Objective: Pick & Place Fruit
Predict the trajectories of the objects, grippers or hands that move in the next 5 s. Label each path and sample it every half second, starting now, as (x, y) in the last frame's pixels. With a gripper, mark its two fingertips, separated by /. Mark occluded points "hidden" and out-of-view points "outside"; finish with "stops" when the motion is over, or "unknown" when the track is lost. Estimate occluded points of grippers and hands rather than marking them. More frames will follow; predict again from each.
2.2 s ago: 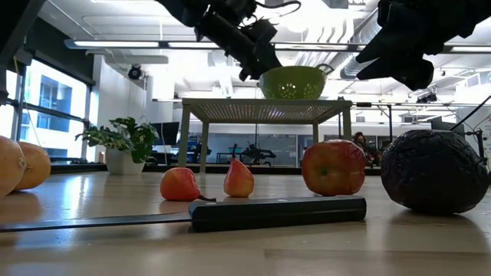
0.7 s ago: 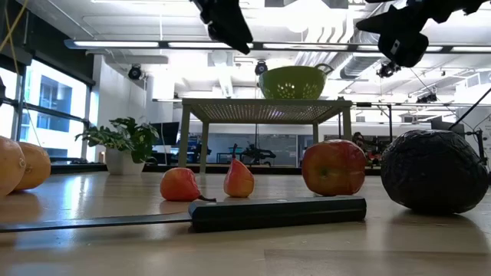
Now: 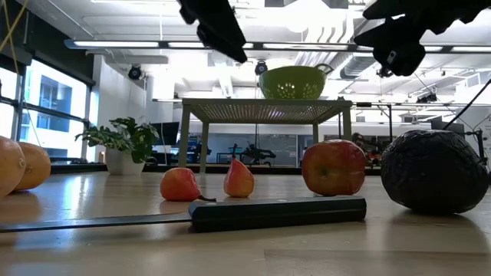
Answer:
robot's left gripper: (245, 63)/(244, 49) (225, 85)/(223, 71) (212, 78)/(209, 58) (214, 78)/(213, 56) (221, 65)/(222, 38) (209, 70)/(209, 47) (187, 103)/(187, 84) (185, 107)/(185, 89) (185, 107)/(185, 89) stops
robot's right gripper: (363, 19)/(355, 41) (368, 16)/(357, 40) (369, 6)/(343, 57) outside/(331, 28) outside/(327, 39) (361, 40)/(319, 70) (356, 93)/(315, 109) (352, 133)/(312, 139) (350, 163)/(312, 161) (345, 171)/(312, 168) (337, 170)/(316, 169)

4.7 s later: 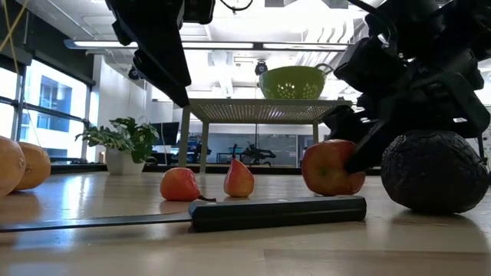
red apple: (334, 168) (329, 161) (321, 86) (313, 25) (303, 22) (302, 28) (306, 58) (308, 67) (309, 69) stops
robot's left gripper: (186, 106)/(187, 88) (189, 104)/(191, 85) (188, 105)/(189, 86) (191, 104)/(191, 85) (197, 101)/(197, 84) stops
robot's right gripper: (341, 170)/(314, 169) (333, 162)/(314, 162) (322, 69)/(306, 87) (308, 9)/(301, 34) (297, 5)/(299, 27) (296, 16)/(303, 33) (298, 49)/(309, 61) (301, 60)/(312, 70) (303, 66)/(314, 75) stops

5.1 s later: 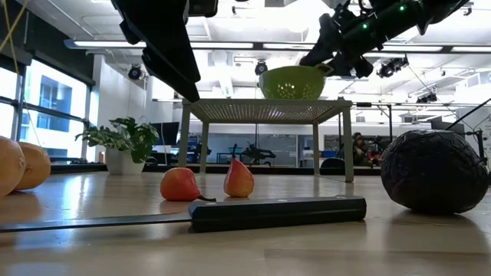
small red pear: (181, 186) (181, 186) (181, 186) (181, 186) (181, 186) (181, 186) (181, 186) (183, 186) (194, 153) (205, 121) (226, 89)
robot's left gripper: (196, 101)/(196, 84) (196, 101)/(197, 84) (193, 101)/(191, 83) (187, 119)/(173, 101) (194, 166)/(179, 165) (191, 195)/(176, 207) (190, 197)/(180, 205) (188, 199)/(184, 202) (196, 186)/(191, 188) (205, 147)/(200, 148) (230, 99)/(227, 101)
robot's right gripper: (302, 66)/(313, 75) (299, 63)/(314, 76) (298, 52)/(312, 67) (320, 24)/(327, 44) (337, 19)/(336, 43) (344, 6)/(338, 33) (348, 1)/(339, 32) (375, 14)/(357, 50) (389, 46)/(366, 75) (388, 50)/(368, 80) (388, 50)/(369, 81)

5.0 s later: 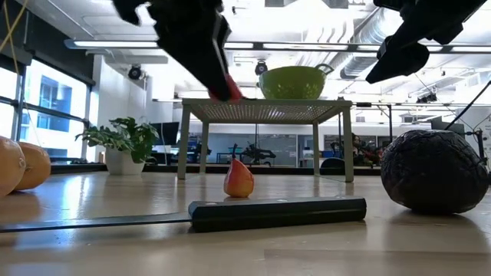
small red pear: (226, 89) (244, 58) (253, 54) (262, 49) (263, 44) hidden hidden hidden hidden hidden hidden
robot's left gripper: (230, 99)/(227, 101) (248, 66)/(248, 66) (255, 60)/(256, 61) (265, 53)/(267, 52) (267, 47)/(272, 44) (275, 66)/(279, 63) (277, 76)/(281, 73) (273, 79)/(281, 75) (271, 68)/(281, 64) (264, 45)/(272, 39) (257, 42)/(263, 34)
robot's right gripper: (388, 50)/(369, 81) (386, 47)/(367, 79) (383, 43)/(364, 76) (383, 43)/(364, 76) (374, 42)/(359, 74) (366, 37)/(354, 70) (366, 37)/(355, 70) (366, 37)/(355, 70) (364, 33)/(354, 68) (372, 17)/(354, 58) (428, 12)/(384, 62)

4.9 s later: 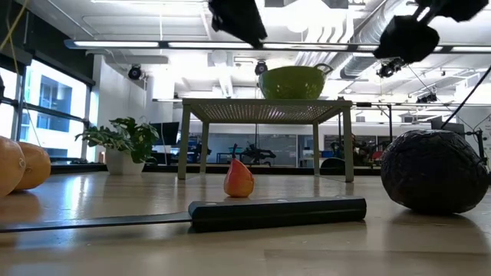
dark avocado: (435, 172) (435, 172) (435, 172) (435, 172) (437, 172) (429, 169) (416, 131) (382, 49) (338, 9) (312, 12) (305, 33)
robot's left gripper: (258, 46)/(263, 39) (242, 53)/(246, 46) (201, 56)/(201, 46) (189, 50)/(188, 35) (190, 50)/(188, 36) (191, 49)/(190, 34) (191, 49)/(189, 35) (195, 66)/(193, 54) (196, 88)/(195, 78) (202, 84)/(201, 73) (202, 84)/(201, 73)
robot's right gripper: (415, 3)/(377, 54) (463, 48)/(397, 90) (435, 82)/(378, 112) (448, 88)/(372, 111) (476, 166)/(380, 164) (447, 188)/(380, 178) (435, 159)/(379, 159) (387, 28)/(350, 56) outside/(322, 17) outside/(304, 17) (295, 26)/(304, 39)

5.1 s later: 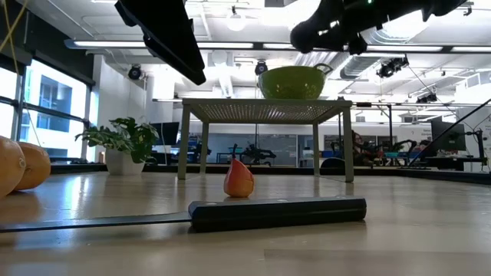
dark avocado: (305, 38) (311, 61) hidden hidden hidden hidden hidden hidden hidden hidden hidden
red and yellow pear: (239, 179) (239, 179) (239, 179) (239, 179) (239, 179) (239, 179) (239, 179) (238, 179) (233, 179) (233, 172) (244, 135)
robot's left gripper: (202, 83)/(201, 73) (202, 83)/(201, 73) (202, 83)/(201, 72) (196, 87)/(194, 78) (184, 92)/(178, 81) (218, 107)/(211, 101) (238, 133)/(233, 134) (240, 160)/(235, 165) (244, 189)/(241, 198) (234, 199)/(231, 203) (238, 185)/(236, 188)
robot's right gripper: (296, 32)/(305, 43) (303, 59)/(314, 67) (304, 63)/(319, 71) (301, 58)/(318, 67) (311, 26)/(321, 42) (336, 14)/(333, 37) outside/(355, 22) outside/(361, 21) stops

